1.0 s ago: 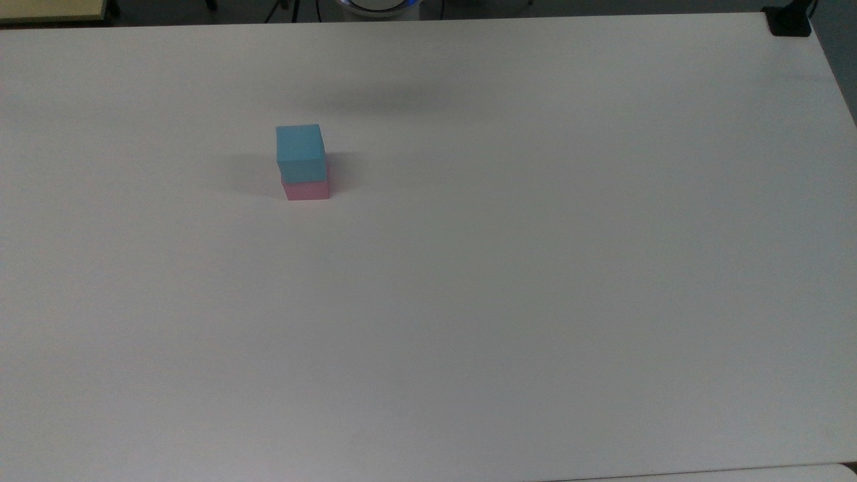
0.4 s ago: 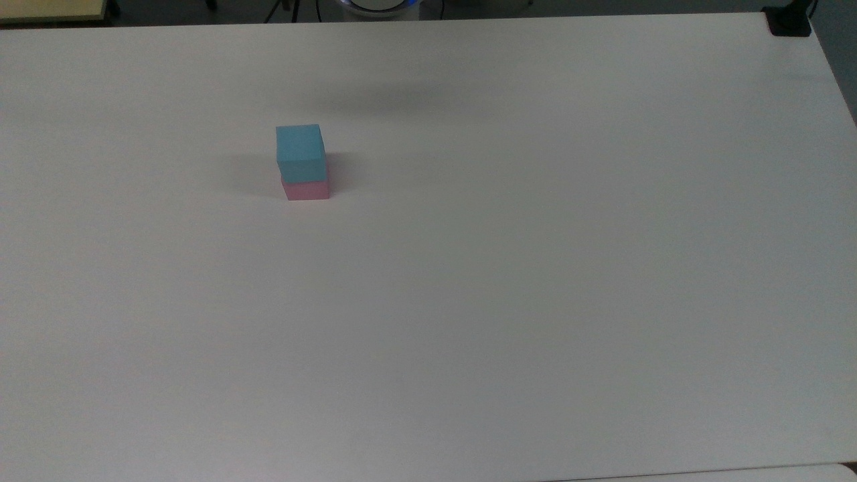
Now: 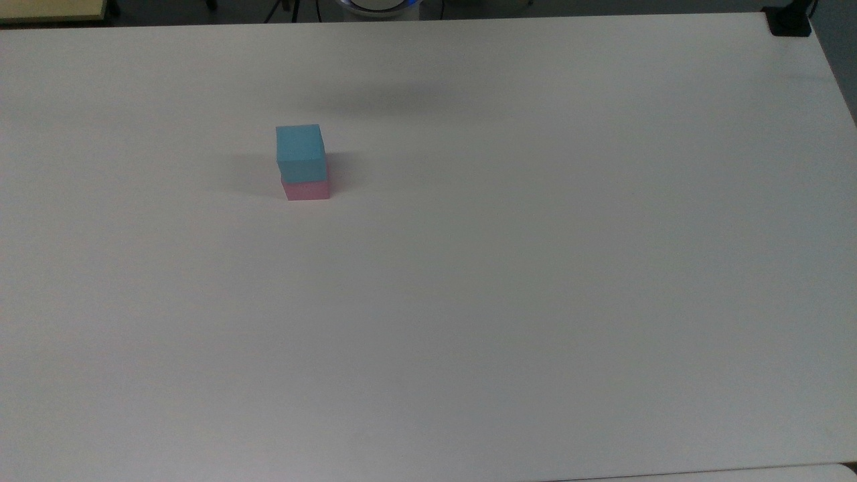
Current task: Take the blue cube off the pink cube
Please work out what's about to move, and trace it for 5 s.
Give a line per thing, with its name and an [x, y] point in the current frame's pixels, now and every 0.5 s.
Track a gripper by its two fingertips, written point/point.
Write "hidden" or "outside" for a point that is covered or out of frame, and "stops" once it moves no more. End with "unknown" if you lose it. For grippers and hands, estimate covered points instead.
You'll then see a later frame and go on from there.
blue cube: [301, 154] [301, 154] [301, 154] [301, 154] [305, 155] [275, 178] [265, 218] [265, 239] stops
gripper: outside/[283, 6] [221, 27]/[295, 25] [253, 105]/[316, 101] [267, 134]/[327, 130] [290, 155]/[330, 153] [260, 165]/[301, 165] [242, 227]/[281, 229] [239, 233]/[292, 235] [219, 218]/[284, 222] [215, 52]/[290, 53] outside

